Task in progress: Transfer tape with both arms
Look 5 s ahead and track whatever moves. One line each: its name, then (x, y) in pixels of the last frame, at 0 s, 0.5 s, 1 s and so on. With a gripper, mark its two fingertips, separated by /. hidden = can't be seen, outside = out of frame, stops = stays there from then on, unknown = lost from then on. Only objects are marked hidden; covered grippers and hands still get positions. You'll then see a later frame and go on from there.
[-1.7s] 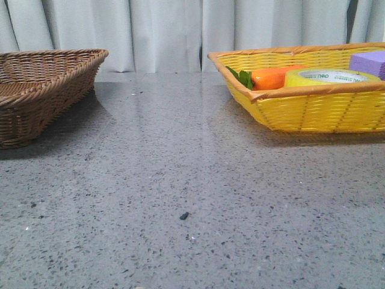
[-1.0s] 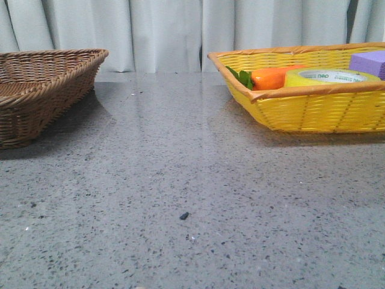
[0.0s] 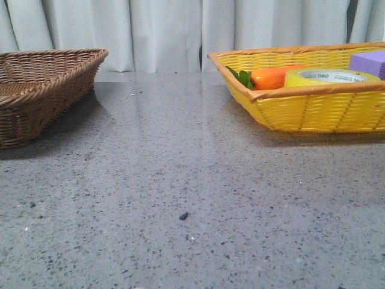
yellow tape roll: (332, 92) (332, 92) (332, 92) (332, 92) (332, 92) (332, 92) (335, 91) (323, 50) (256, 53) (161, 102) (153, 117)
robot's right gripper: outside outside outside outside outside (326, 48)/(360, 47) (324, 81)/(338, 81) (330, 64)/(339, 63) outside (157, 75)/(166, 74) (149, 79)/(170, 78)

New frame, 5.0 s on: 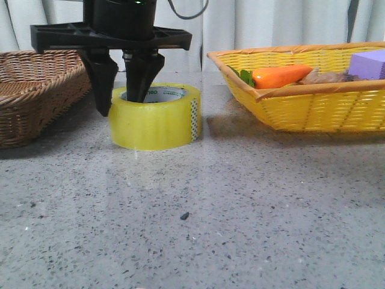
yellow tape roll: (153, 117) (153, 117) (153, 117) (153, 117) (153, 117) (148, 113) hidden hidden (2, 73) (2, 92) (2, 92)
robot's left gripper: outside outside outside (166, 80)/(194, 83) (180, 122)/(206, 128) (189, 128)/(200, 130) (145, 12)/(155, 15) (12, 10)/(23, 12) (13, 83)/(24, 85) (6, 50)/(33, 54) outside
robot's right gripper: (149, 79)/(170, 78) outside outside outside outside outside outside outside outside outside outside

